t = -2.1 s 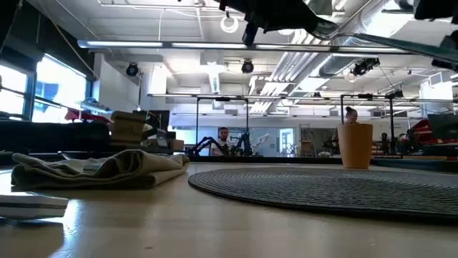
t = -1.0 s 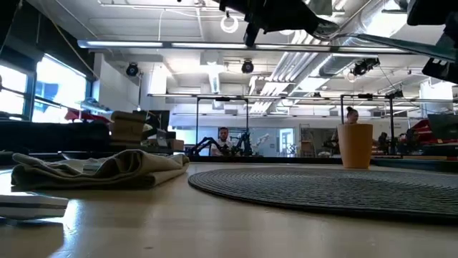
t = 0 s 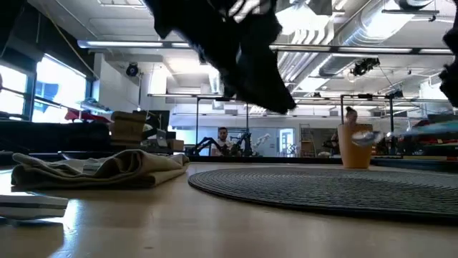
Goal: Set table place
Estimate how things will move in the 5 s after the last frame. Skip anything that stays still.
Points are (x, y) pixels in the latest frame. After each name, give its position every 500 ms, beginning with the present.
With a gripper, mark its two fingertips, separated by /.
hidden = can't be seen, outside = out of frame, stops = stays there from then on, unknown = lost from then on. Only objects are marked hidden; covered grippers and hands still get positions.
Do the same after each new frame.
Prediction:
spoon with teal handle: (415, 133) (420, 163) (423, 167) (427, 169) (422, 169) (419, 170) stops
knife with teal handle: (29, 206) (29, 206) (29, 206) (29, 206) (29, 206) (29, 206) (29, 206) (29, 206) (29, 206) (55, 203) (98, 198)
round dark woven placemat: (339, 191) (339, 191) (339, 193) (347, 198) (341, 197) (335, 197) (330, 196) stops
left gripper: (296, 106)/(286, 113) (305, 136)/(293, 141) (303, 148)/(292, 153) (300, 152)/(290, 157) (279, 171)/(274, 174) (270, 171)/(265, 174) (252, 120)/(248, 124) (108, 75)/(101, 77) (10, 119)/(5, 123) (37, 119)/(33, 124) (94, 74)/(87, 78)

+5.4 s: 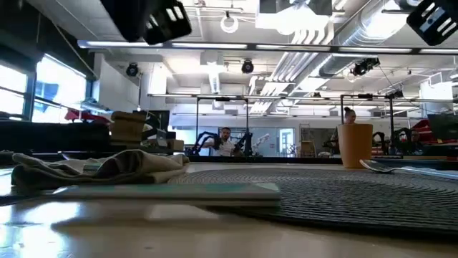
knife with teal handle: (132, 194) (132, 194) (132, 194) (131, 194) (175, 155) (250, 92) (325, 51) (393, 109) (405, 178) (409, 178) (409, 178)
round dark woven placemat: (328, 196) (328, 196) (328, 196) (328, 196) (328, 196) (328, 196) (328, 196) (328, 196) (331, 196) (342, 193) (342, 193)
left gripper: (140, 37)/(131, 42) (109, 104)/(80, 85) (100, 151)/(68, 134) (106, 185)/(82, 187) (153, 164)/(136, 172) (227, 105)/(216, 111) (299, 68)/(292, 73) (353, 121)/(346, 127) (378, 172)/(371, 179) (380, 155)/(372, 164) (332, 109)/(326, 115)

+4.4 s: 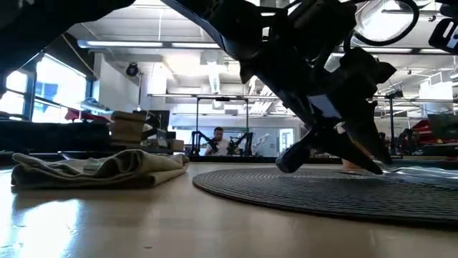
knife with teal handle: (409, 178) (409, 178) (409, 178) (409, 178) (413, 177) (421, 177) (422, 177) (427, 176) (431, 176) stops
left gripper: (390, 164)/(381, 173) (342, 119)/(335, 125) (300, 157)/(295, 161) (292, 177)/(287, 180) stops
right gripper: outside (389, 85)/(395, 88) (368, 128)/(375, 131) (349, 162)/(355, 164) (355, 169)/(362, 172) (363, 160)/(369, 163) (389, 168)/(397, 170) (401, 175)/(411, 177) (422, 174)/(434, 177) (436, 176)/(448, 180) (438, 175)/(450, 179)

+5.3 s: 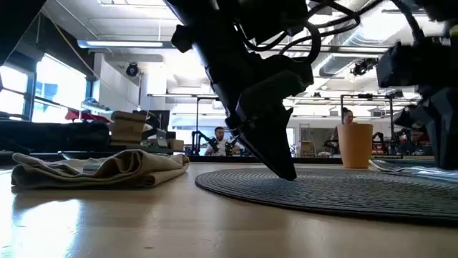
spoon with teal handle: (421, 170) (420, 170) (419, 170) (419, 170) (419, 170) (419, 170) (417, 170) (415, 170) stops
round dark woven placemat: (343, 192) (342, 192) (341, 192) (341, 192) (341, 192) (341, 192) (339, 193) (337, 194) (334, 195) stops
left gripper: (296, 178)/(291, 181) (290, 147)/(282, 151) (285, 139)/(277, 143) (281, 164)/(275, 167) (280, 169)/(274, 172) (280, 170)/(273, 173) (281, 169)/(274, 172) (281, 169)/(275, 171) (282, 168)/(275, 171) (285, 172)/(278, 174) (290, 176)/(282, 178)
right gripper: (438, 168)/(450, 171) (411, 158)/(421, 161) (394, 156)/(402, 159) (391, 165)/(397, 168) (389, 167)/(395, 169) (387, 167)/(394, 170) (385, 169)/(392, 172) (383, 172)/(390, 174) stops

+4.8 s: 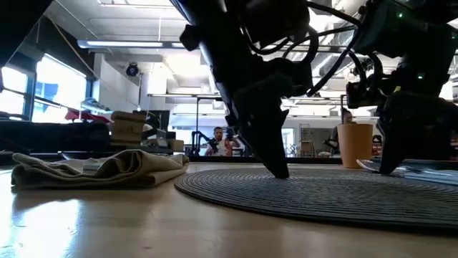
folded beige cloth napkin: (100, 171) (100, 171) (100, 171) (100, 171) (100, 171) (100, 171) (104, 171) (97, 174) (77, 176) stops
utensil with teal handle: (93, 166) (93, 166) (93, 166) (93, 166) (93, 166) (93, 166) (96, 167) (73, 170) (32, 173) stops
left gripper: (288, 176)/(281, 178) (291, 176)/(283, 178) (294, 176)/(287, 179) (276, 155)/(269, 158) (197, 89)/(192, 92) (137, 131)/(130, 132) (146, 159)/(131, 159) (139, 163)/(112, 163) (128, 146)/(107, 146) (135, 110)/(128, 111) (104, 155)/(86, 153)
right gripper: (379, 172)/(387, 174) (380, 172)/(388, 175) (374, 171)/(383, 173) (374, 146)/(381, 149) (365, 116)/(371, 119) (352, 106)/(357, 109) stops

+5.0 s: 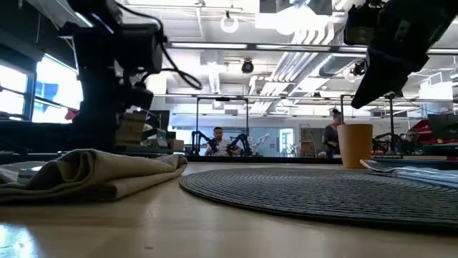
spoon with teal handle: (414, 170) (414, 170) (414, 170) (414, 170) (414, 170) (418, 170) (419, 170) (419, 170) (420, 170) (424, 170) (413, 170)
black plate: (104, 157) (104, 157) (127, 142) (220, 98) (300, 116) (324, 137) (331, 159) (332, 168) (334, 168) (336, 168) (320, 168)
left gripper: (104, 155)/(86, 153) (96, 156)/(90, 158) (116, 130)/(111, 133) (205, 64)/(200, 70) (286, 81)/(281, 86) (317, 113)/(309, 118) (331, 143)/(322, 147) (280, 123)/(269, 128) (222, 179)/(210, 189) (223, 183)/(215, 189) (190, 183)/(180, 188)
right gripper: (351, 105)/(356, 109) (348, 105)/(355, 108) (351, 105)/(356, 109) (361, 110)/(368, 114) (413, 119)/(420, 122) (425, 117)/(432, 121) (424, 115)/(432, 119) (427, 115)/(434, 119) outside (432, 144)/(442, 148) (422, 153)/(434, 156)

